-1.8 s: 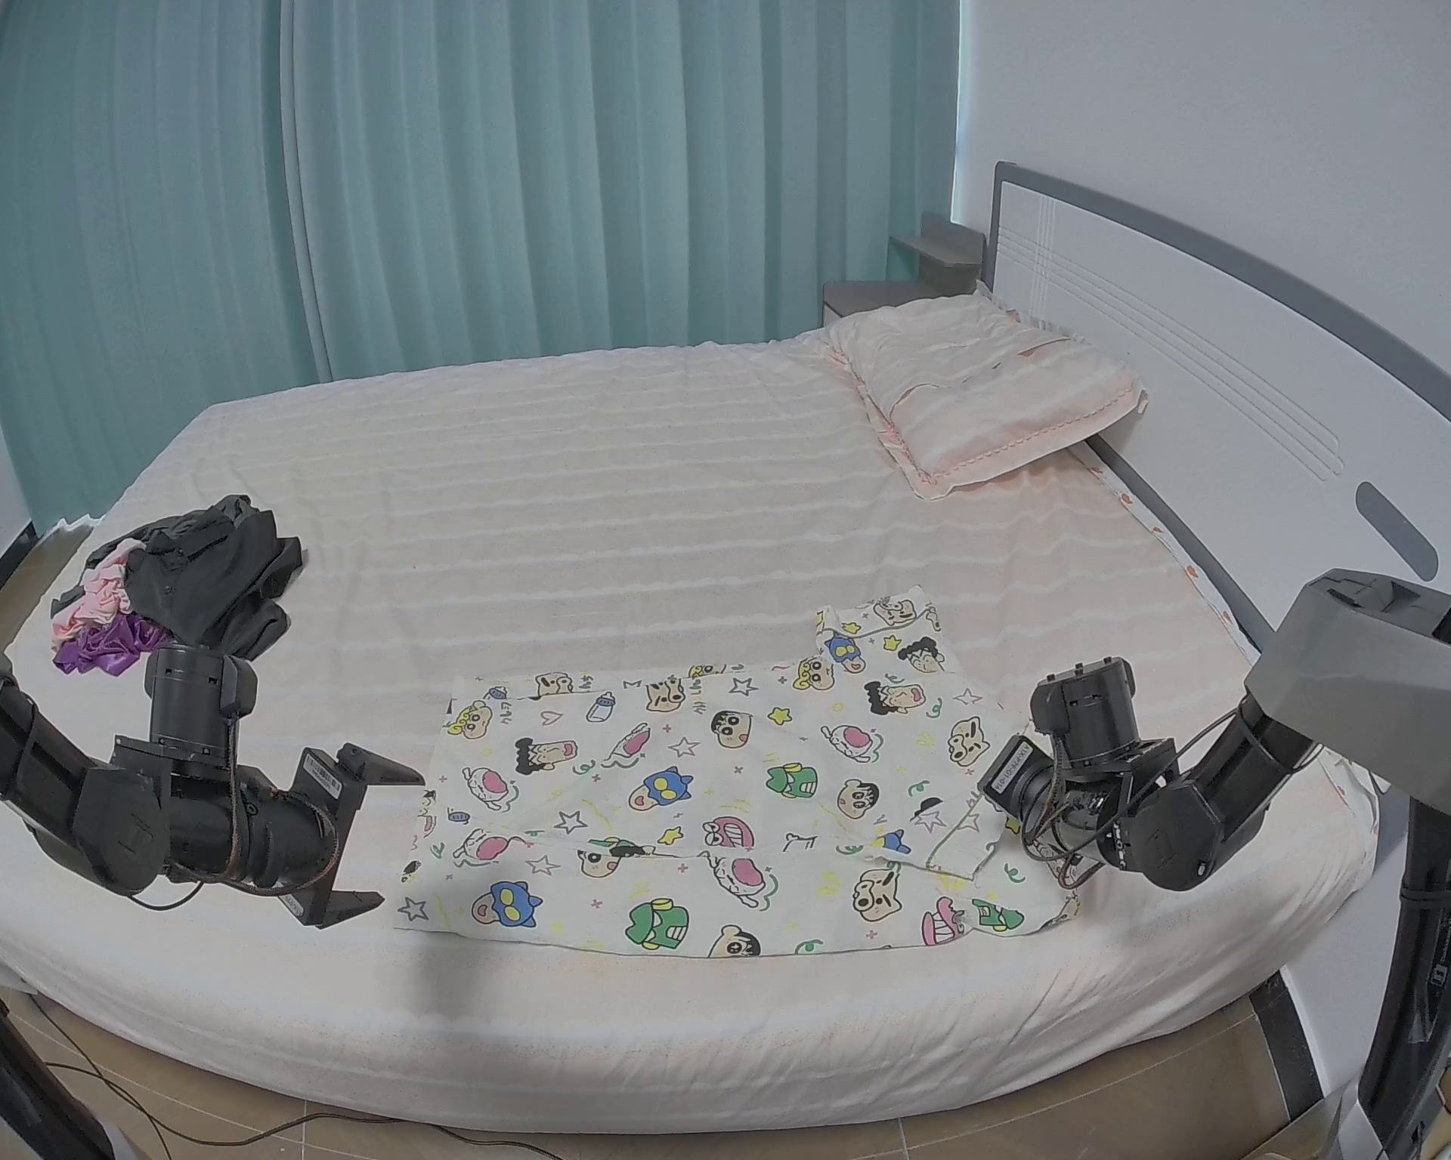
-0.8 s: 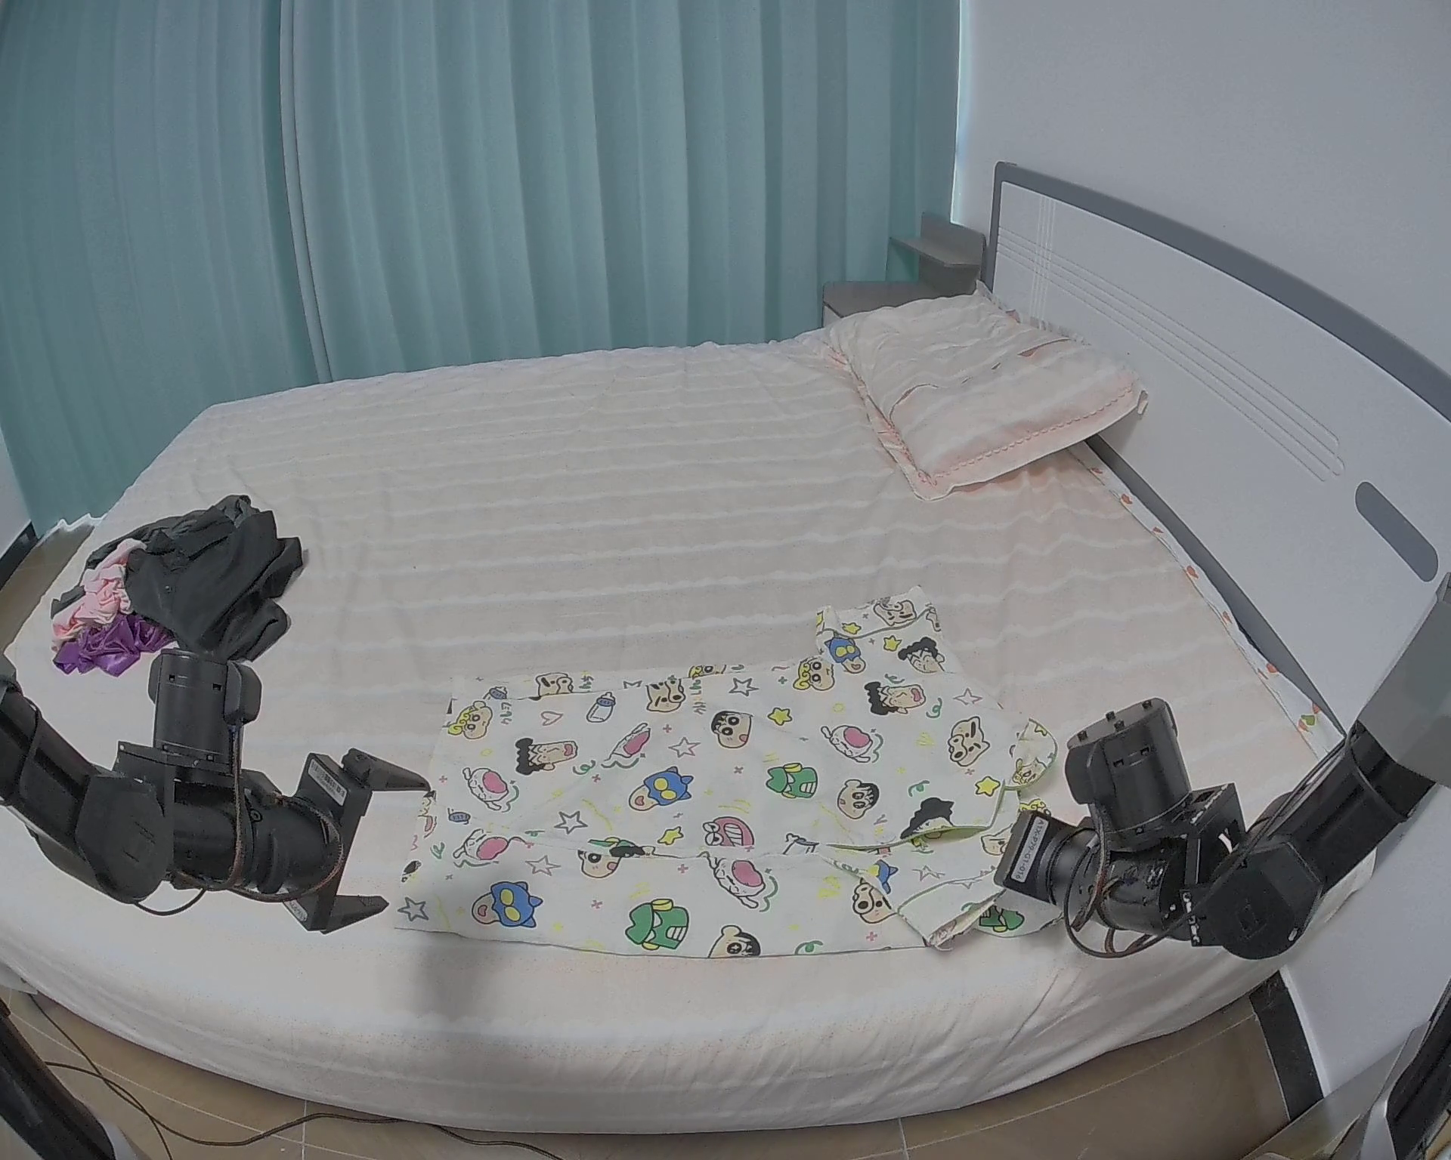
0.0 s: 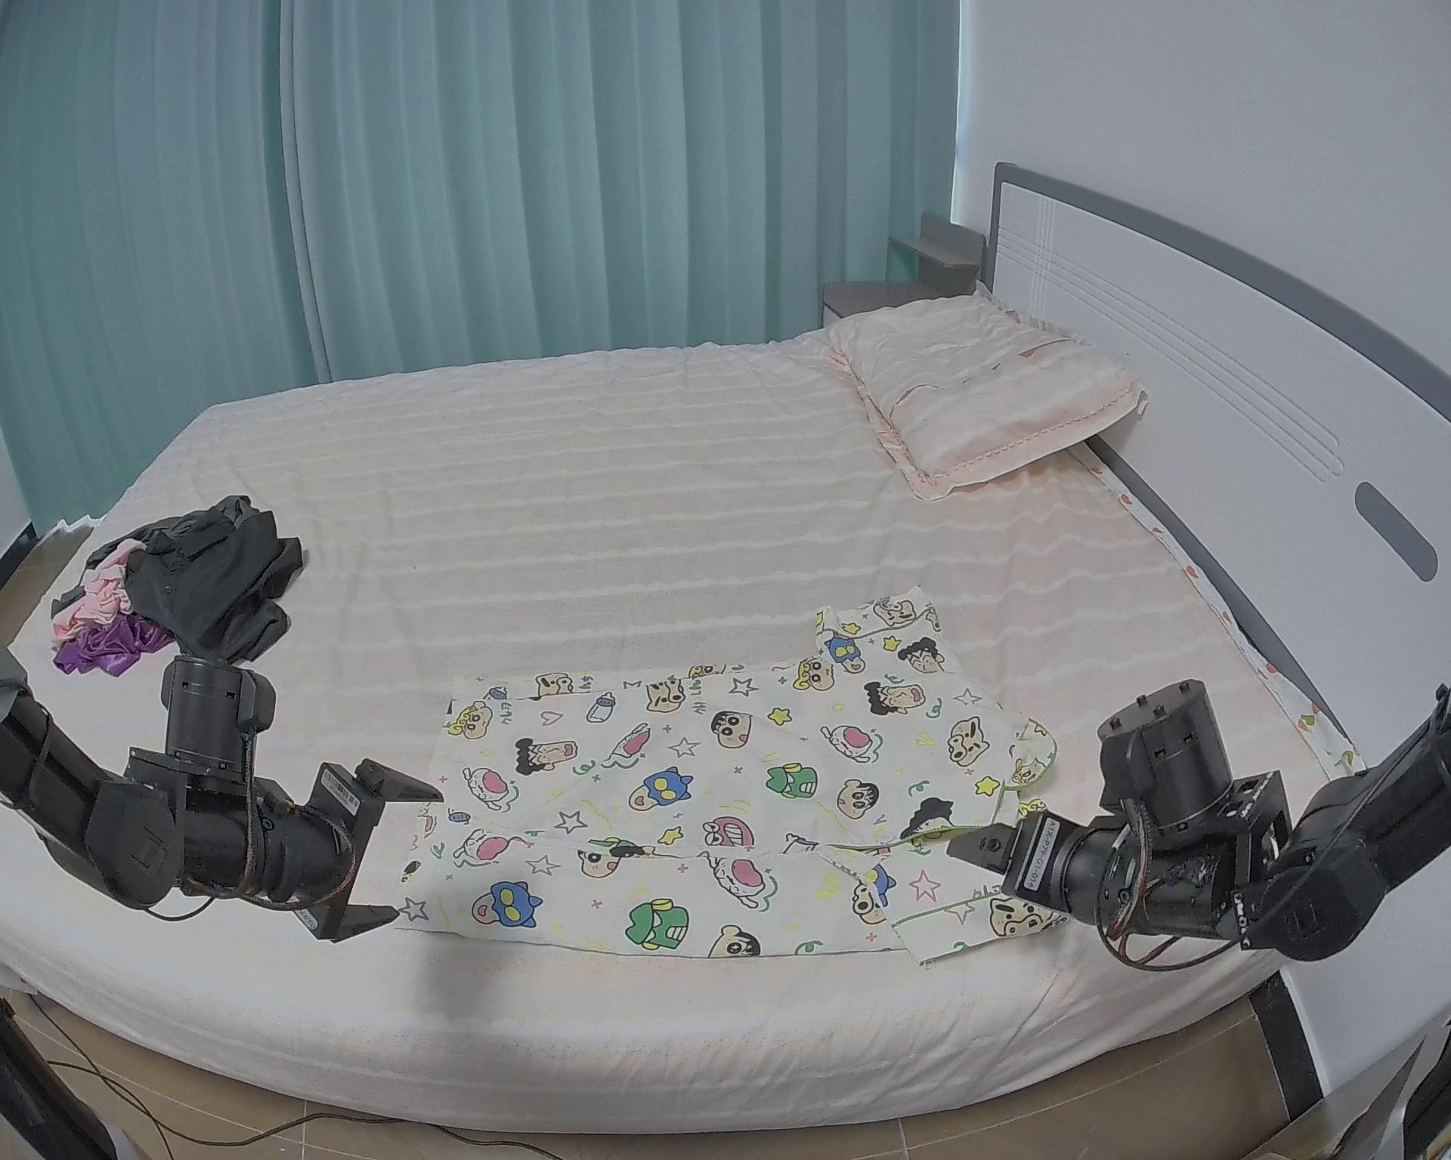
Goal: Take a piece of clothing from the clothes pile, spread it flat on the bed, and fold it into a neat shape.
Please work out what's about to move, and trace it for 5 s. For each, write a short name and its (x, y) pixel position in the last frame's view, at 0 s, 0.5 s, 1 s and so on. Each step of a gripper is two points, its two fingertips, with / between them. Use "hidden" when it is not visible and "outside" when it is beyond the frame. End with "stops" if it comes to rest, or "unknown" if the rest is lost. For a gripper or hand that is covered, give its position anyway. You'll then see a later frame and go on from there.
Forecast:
white cartoon-print shirt: (739, 802) (739, 805) (739, 808) (739, 822) (741, 861) (789, 868) (828, 873) (848, 877) stops
robot's left gripper: (396, 910)/(438, 801) (407, 917)/(451, 809) (417, 922)/(464, 814) (420, 909)/(463, 799) (421, 906)/(462, 793) (420, 911)/(463, 800) (406, 970)/(486, 912) (459, 958)/(554, 943) (502, 969)/(596, 963) (505, 995)/(600, 992) (529, 1012)/(537, 1012)
robot's right gripper: (957, 846)/(1058, 885) (940, 811)/(1021, 865) (948, 800)/(1026, 857) (939, 749)/(1014, 816) (938, 762)/(1014, 827) (938, 764)/(1015, 829) (921, 785)/(999, 847) (909, 808)/(986, 866) (905, 816)/(983, 873) stops

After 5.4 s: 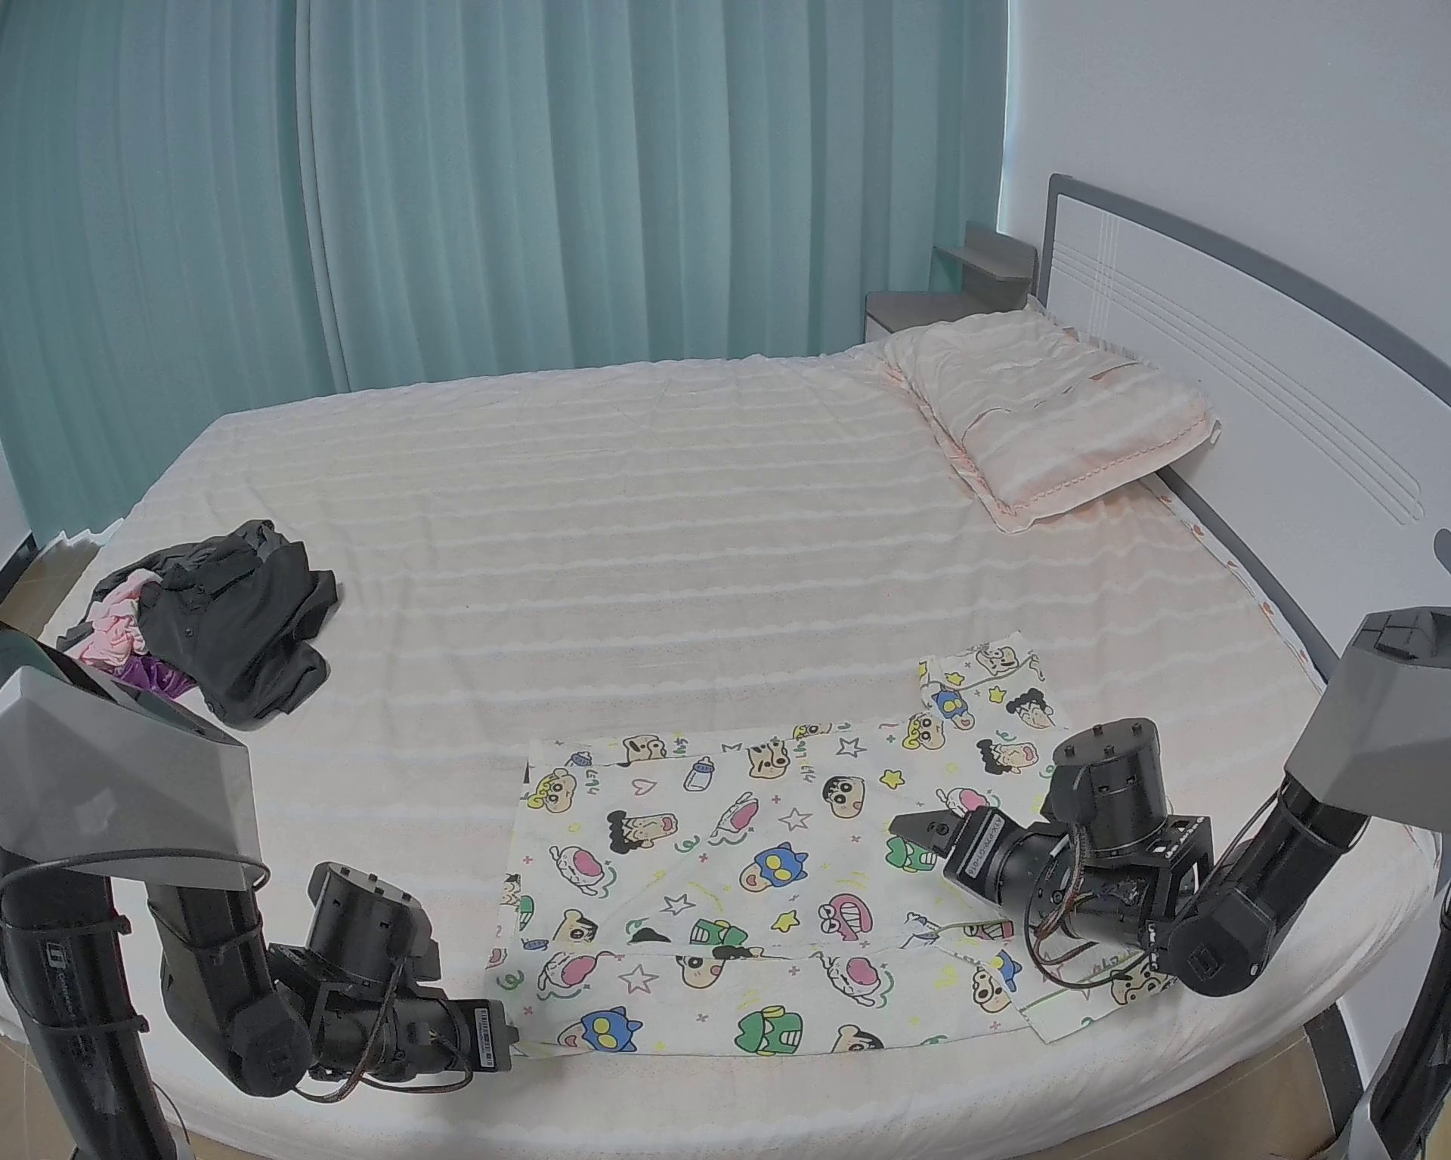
robot's left gripper: (506, 1033)/(511, 1033) (451, 1015)/(547, 1002) (477, 945)/(566, 918) (492, 955)/(580, 936) (495, 956)/(583, 937) (523, 949)/(551, 942) (532, 949)/(536, 949) stops
robot's right gripper: (899, 824)/(978, 879) (934, 810)/(1015, 858) (1017, 823)/(1091, 857) (1051, 838)/(1122, 865) (1065, 861)/(1138, 879) (1106, 872)/(1178, 879) (1141, 880)/(1163, 880) (1133, 896)/(1137, 896) (1113, 899)/(1166, 894) (1116, 920)/(1133, 915) (1135, 881)/(1137, 881)

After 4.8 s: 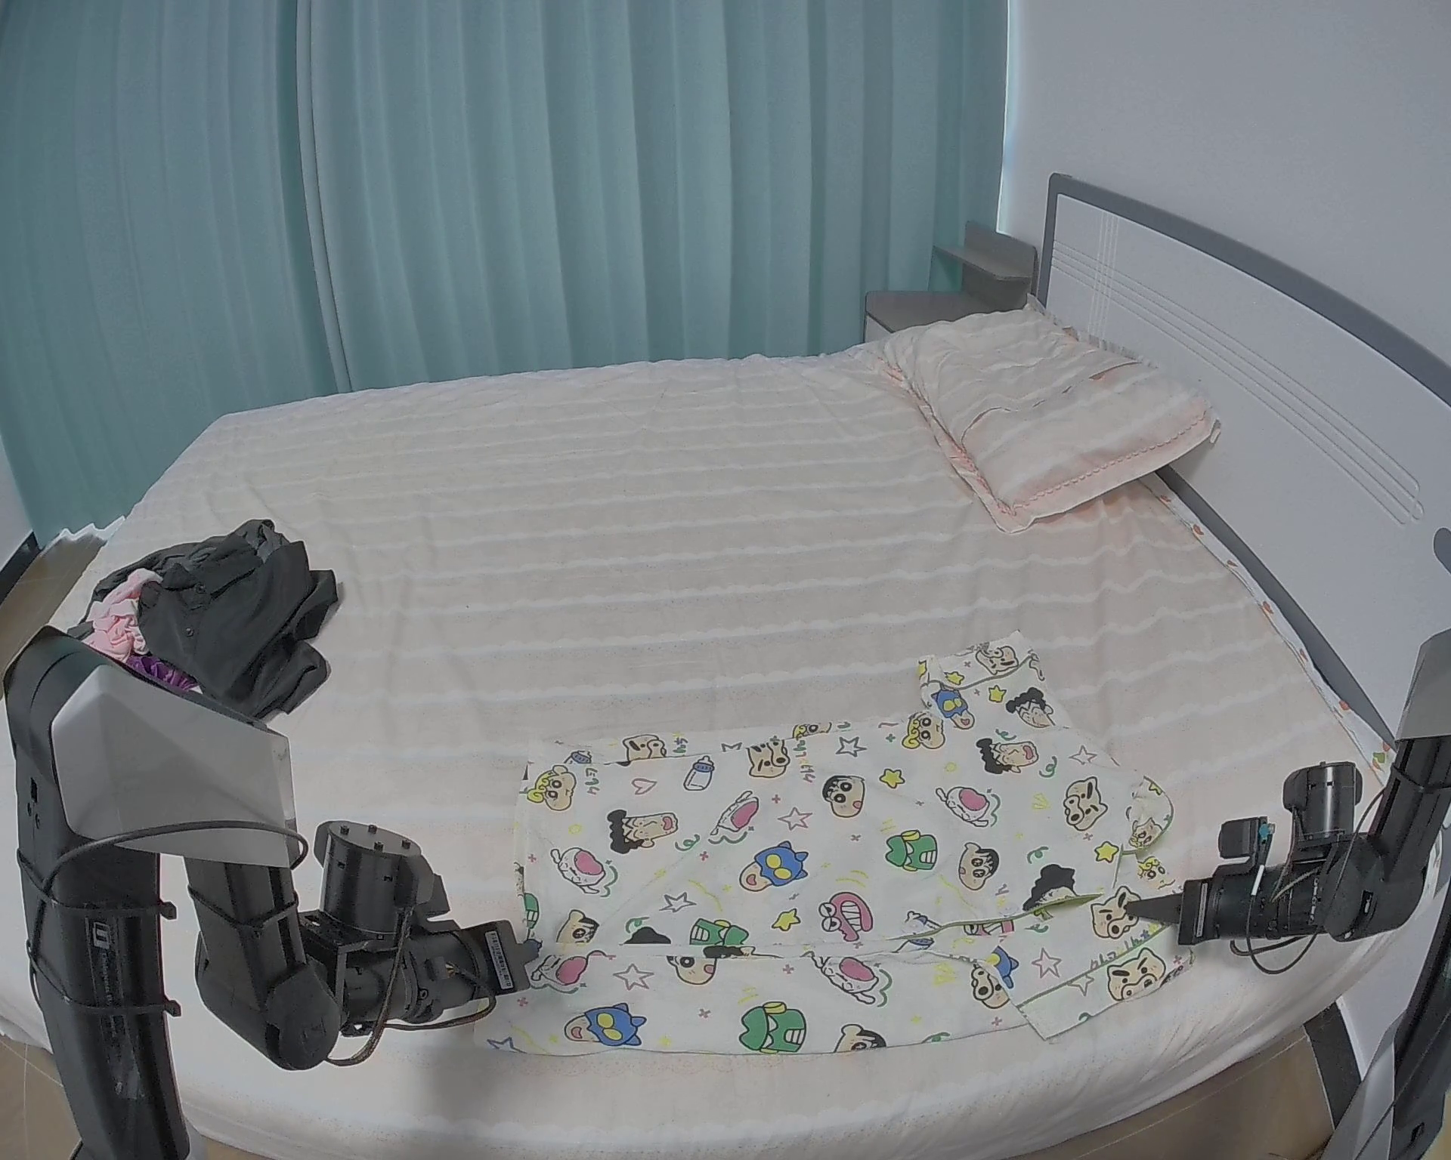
white cartoon-print shirt: (848, 879) (848, 874) (848, 871) (848, 870) (848, 870) (850, 895) (818, 904) (786, 913) stops
robot's left gripper: (528, 952)/(532, 951) (526, 950)/(530, 949) (526, 945)/(533, 943) (478, 937)/(563, 909) (427, 919)/(499, 865) (422, 900)/(477, 824) (428, 896)/(480, 816) (431, 893)/(482, 812) (415, 800)/(484, 738) (420, 782)/(491, 742) (439, 816)/(508, 779)
robot's right gripper: (1130, 907)/(1132, 907) (1136, 862)/(1138, 862) (1129, 863)/(1131, 863) (1110, 853)/(1161, 856) (1141, 775)/(1198, 794) (1137, 765)/(1196, 781) (1131, 773)/(1190, 787) (1126, 778)/(1185, 792) (1100, 798)/(1166, 808) (1081, 825)/(1150, 836) (1054, 837)/(1127, 849)

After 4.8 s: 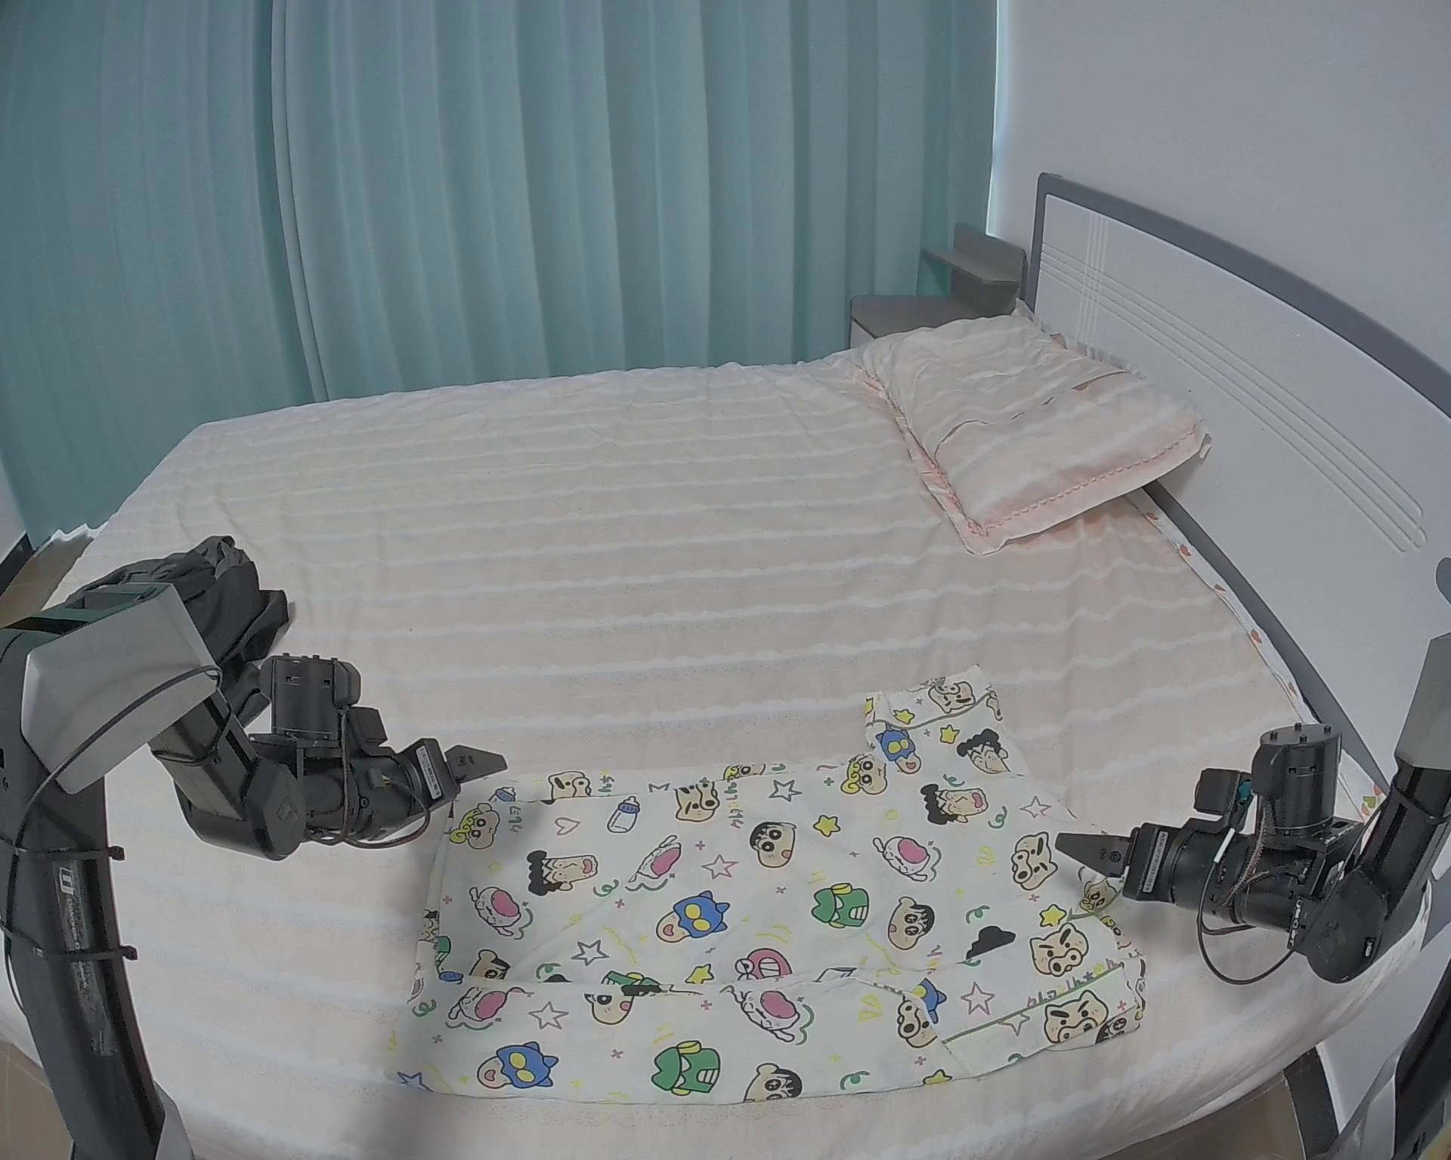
robot's left gripper: (432, 805)/(501, 766) (447, 823)/(516, 787) (479, 807)/(486, 804) (477, 786)/(480, 784) (466, 754)/(468, 752) (459, 751)/(461, 749) (459, 756)/(461, 754) (459, 757)/(461, 754) (459, 756)/(461, 753) (457, 738)/(460, 735) (452, 726)/(454, 724)
robot's right gripper: (1061, 839)/(1133, 849) (1046, 847)/(1119, 857) (1040, 817)/(1113, 830) (1005, 715)/(1078, 743) (981, 693)/(1053, 727) (955, 711)/(1028, 742) (931, 729)/(1008, 758) (937, 745)/(995, 767) (963, 747)/(967, 749) (992, 723)/(995, 725) (994, 702)/(997, 704)

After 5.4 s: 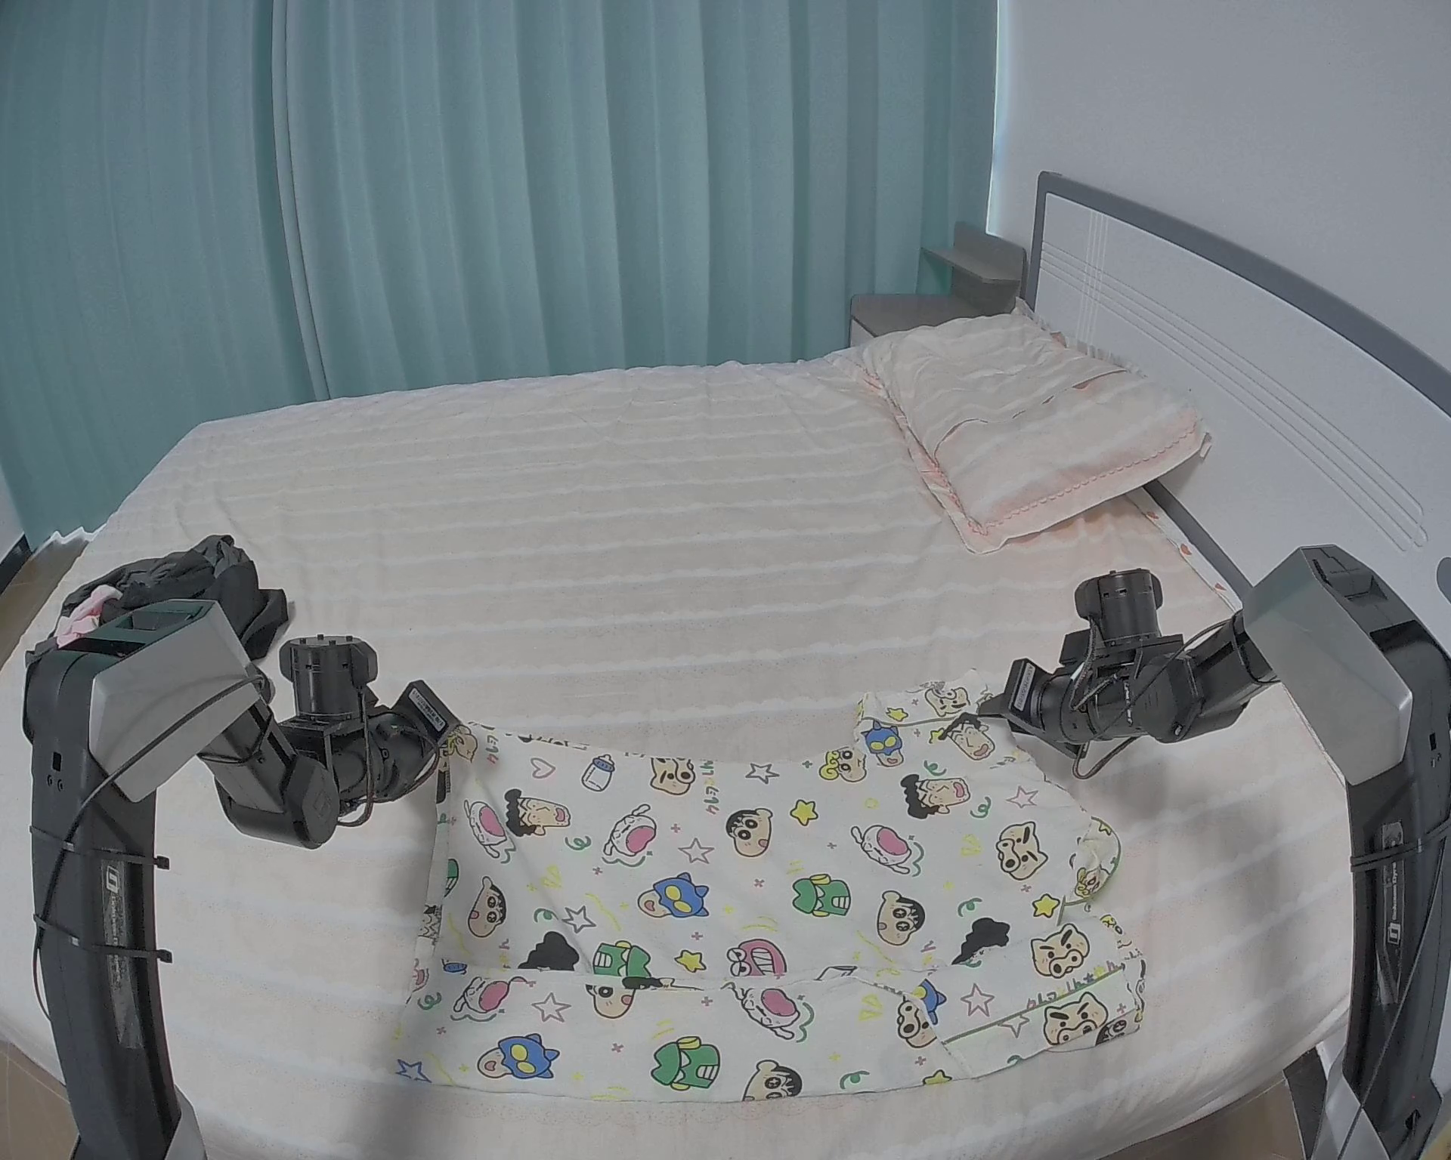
white cartoon-print shirt: (771, 904) (771, 904) (771, 901) (771, 897) (771, 896) (771, 904) (771, 930) (771, 944) (771, 955) stops
robot's left gripper: (450, 725)/(452, 722) (450, 729)/(453, 726) (452, 732)/(455, 729) (444, 716)/(447, 713) (441, 712)/(443, 709) (435, 733)/(438, 730) (424, 766)/(427, 763) (418, 838)/(421, 836) (422, 928)/(426, 927) (387, 958)/(464, 953) (345, 936)/(421, 902)
robot's right gripper: (984, 711)/(1002, 722) (919, 727)/(991, 764) (951, 740)/(954, 741) (977, 702)/(980, 704) (981, 698)/(984, 700) (990, 714)/(993, 716) (997, 747)/(999, 749) (1020, 834)/(1022, 834) (1037, 878)/(1040, 877) (1013, 911)/(1074, 891) (1063, 887)/(1131, 879)

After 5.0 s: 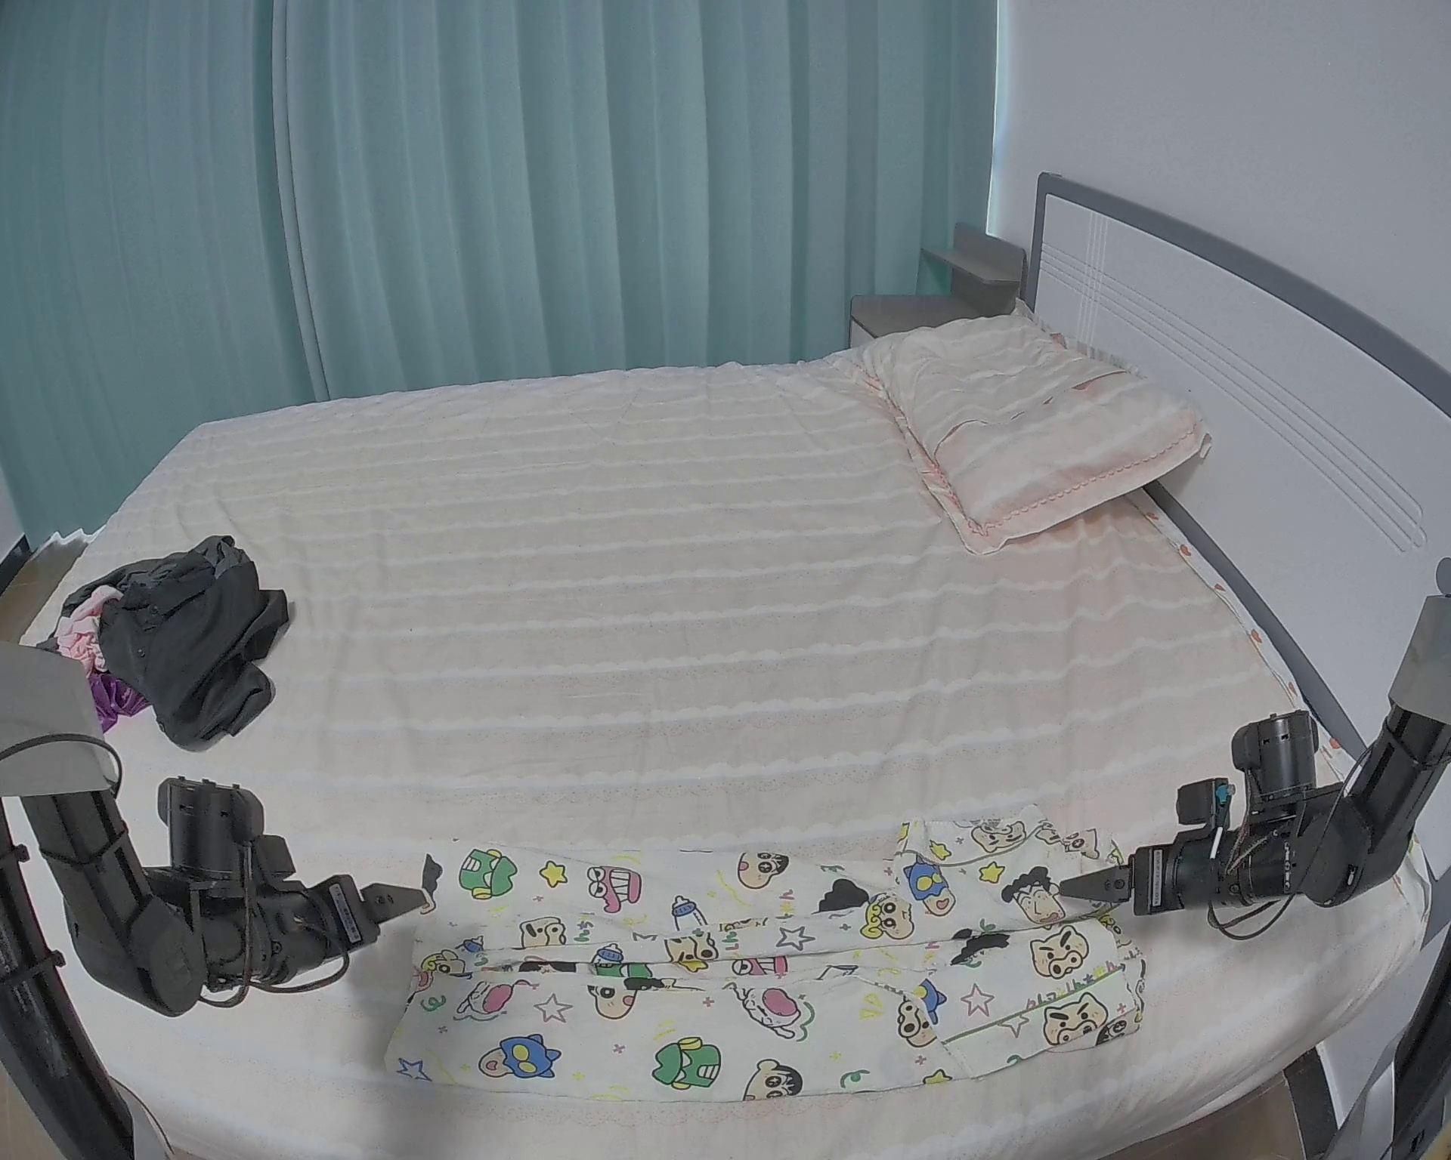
white cartoon-print shirt: (771, 963) (771, 963) (771, 963) (772, 964) (772, 965) (773, 960) (772, 935) (780, 916) (827, 919) (874, 922) (902, 924)
robot's left gripper: (345, 936)/(421, 902) (330, 902)/(354, 806) (323, 920)/(340, 820) (323, 923)/(339, 823) (323, 925)/(340, 825) (326, 925)/(344, 827) (331, 930)/(349, 831) (341, 929)/(361, 830) (342, 930)/(363, 832) (351, 941)/(377, 847) (465, 919)/(531, 850)
robot's right gripper: (1063, 887)/(1131, 879) (1074, 859)/(1141, 880) (1030, 864)/(1104, 877) (1062, 897)/(1073, 899) (1076, 913)/(1092, 915) (1083, 843)/(1158, 858) (1069, 788)/(1145, 818) (998, 792)/(1073, 835) (987, 805)/(1063, 845) stops

